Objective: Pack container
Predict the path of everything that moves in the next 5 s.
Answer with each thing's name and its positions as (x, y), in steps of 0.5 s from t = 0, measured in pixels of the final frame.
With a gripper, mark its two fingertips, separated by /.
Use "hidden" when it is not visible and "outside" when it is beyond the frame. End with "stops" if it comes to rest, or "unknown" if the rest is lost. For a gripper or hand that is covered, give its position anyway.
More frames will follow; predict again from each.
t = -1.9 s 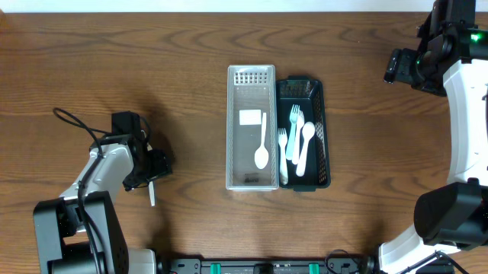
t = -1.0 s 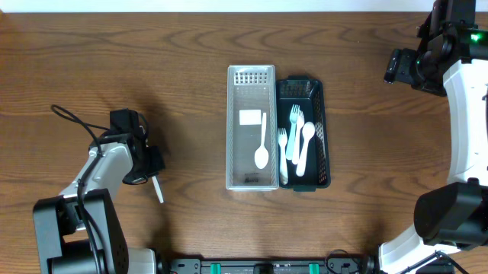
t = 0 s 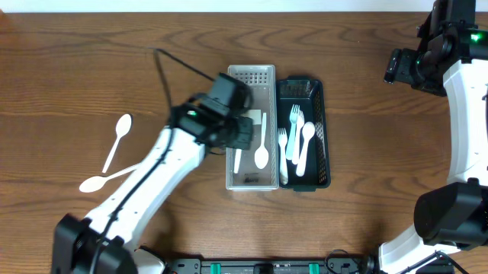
white plastic spoon: (109, 177) (109, 177) (109, 177) (109, 177) (109, 177) (109, 177) (109, 177) (110, 177) (112, 181) (132, 166) (179, 120)
robot's left gripper: (242, 134)/(243, 134) (240, 137)/(259, 141) (135, 109)/(173, 89) (105, 179)/(113, 142) (120, 212)/(122, 177) (111, 211)/(110, 176) (110, 205)/(109, 171) (110, 201)/(111, 172) (112, 189)/(112, 182) (116, 184)/(116, 183) (151, 111)/(152, 110)
robot's right gripper: (390, 74)/(423, 84) (389, 75)/(423, 84) (389, 76)/(423, 86) (389, 78)/(423, 88) (391, 82)/(425, 91) stops

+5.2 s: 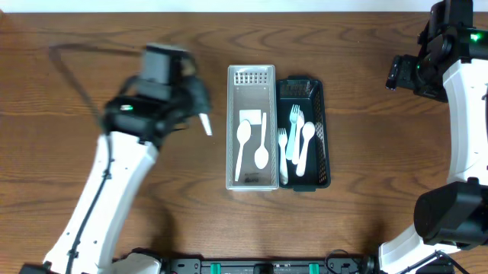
white plastic spoon: (198, 102) (251, 117) (258, 130) stops
white plastic spoon: hidden (117, 141) (117, 141) (117, 141) (117, 141) (122, 141) (126, 141) (127, 141) (189, 122) (237, 122) (253, 139)
robot's left gripper: (199, 93)/(200, 93) (253, 113)/(254, 113) (224, 104)/(245, 114) (75, 103)/(118, 97) (100, 134)/(135, 133) (112, 145)/(143, 147) (124, 144)/(132, 144) (128, 144)/(129, 144) (182, 97)/(183, 97) (241, 120)/(242, 120) (231, 124)/(260, 128)

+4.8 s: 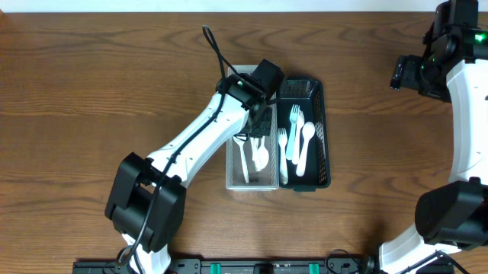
robot's left gripper: (247, 129)/(255, 130) (189, 74)/(229, 73) (89, 49)/(129, 36) (87, 91)/(129, 78) (102, 141)/(144, 129) (107, 148)/(148, 138) (113, 164)/(153, 154) (114, 169)/(154, 159) stops
robot's right gripper: (397, 82)/(433, 92) (394, 43)/(435, 53) (380, 4)/(424, 0) (394, 56)/(439, 53) (363, 124)/(406, 117) (358, 137)/(401, 130) (355, 149)/(397, 140) (357, 145)/(404, 138) (352, 155)/(395, 150) stops

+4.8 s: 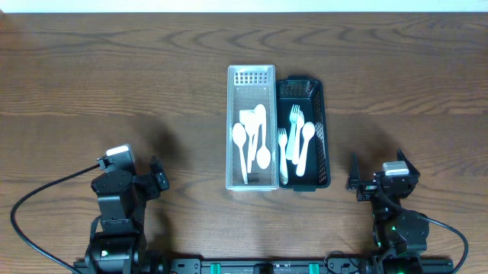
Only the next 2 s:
robot's left gripper: (114, 169)/(154, 159) (114, 169)/(154, 159) (102, 150)/(144, 140) (112, 159)/(152, 152) (119, 158)/(159, 152)

